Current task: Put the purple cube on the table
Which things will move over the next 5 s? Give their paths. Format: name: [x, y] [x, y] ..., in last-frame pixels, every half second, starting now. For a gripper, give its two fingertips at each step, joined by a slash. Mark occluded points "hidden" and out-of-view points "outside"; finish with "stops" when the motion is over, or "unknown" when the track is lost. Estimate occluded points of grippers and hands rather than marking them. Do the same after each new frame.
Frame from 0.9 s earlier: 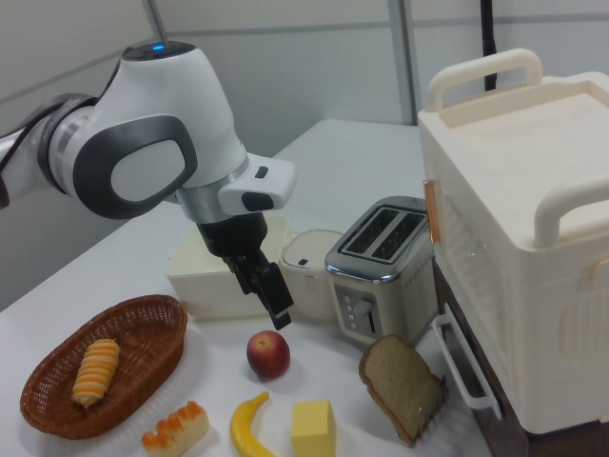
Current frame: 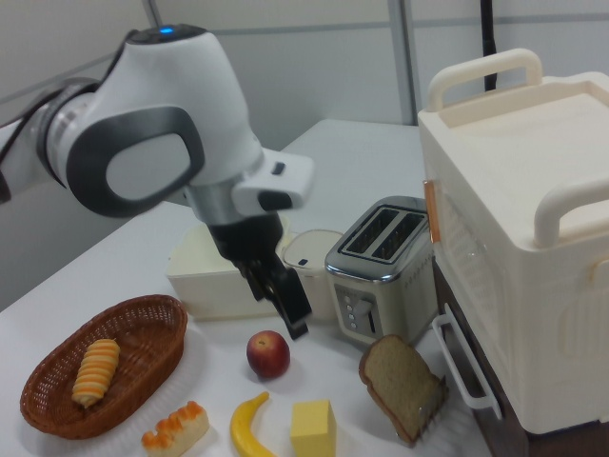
gripper: [299, 333]/[266, 298] outside/[340, 402] outside/[420, 439] outside/[426, 426] outside/[428, 432] outside outside outside outside outside outside

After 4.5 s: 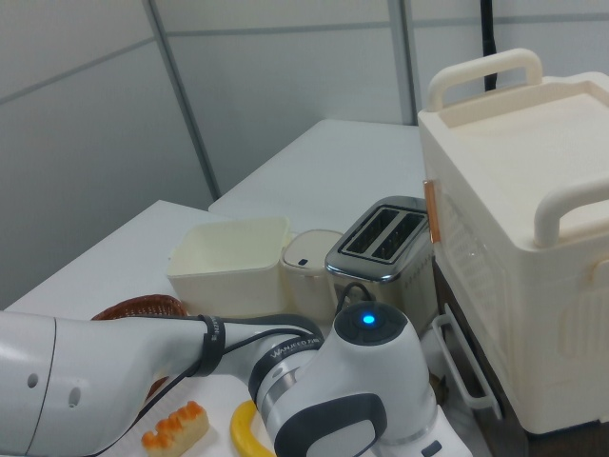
purple cube: hidden hidden hidden [332, 346] [325, 341] [318, 337] [314, 339] [310, 342] [307, 345] stops
gripper: outside outside [407, 439]/[405, 402] [333, 363]/[327, 334] [322, 344]/[313, 318] [315, 323]/[301, 292] [315, 324]/[298, 287] [320, 319]/[302, 281] [302, 290]/[269, 262] stops

